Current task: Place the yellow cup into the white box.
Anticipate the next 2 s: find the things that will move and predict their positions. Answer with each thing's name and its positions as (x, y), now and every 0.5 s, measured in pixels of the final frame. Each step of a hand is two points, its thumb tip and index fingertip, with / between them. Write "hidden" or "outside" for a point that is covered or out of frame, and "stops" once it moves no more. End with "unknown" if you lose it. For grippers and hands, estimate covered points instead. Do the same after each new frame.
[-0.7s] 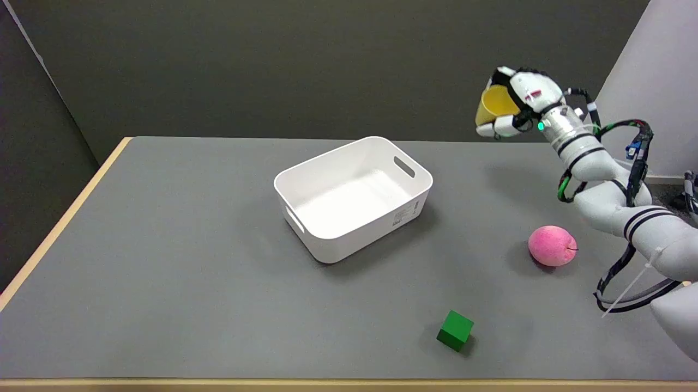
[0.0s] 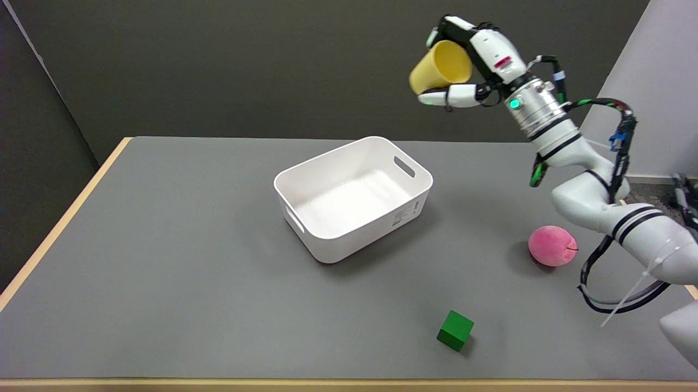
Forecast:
yellow cup: (440, 69) (380, 102) (351, 145) (341, 201) (330, 220)
robot hand: (419, 98)/(428, 45) (362, 132)/(369, 81) (336, 171)/(338, 124) (324, 179)/(311, 117) (319, 168)/(311, 97)

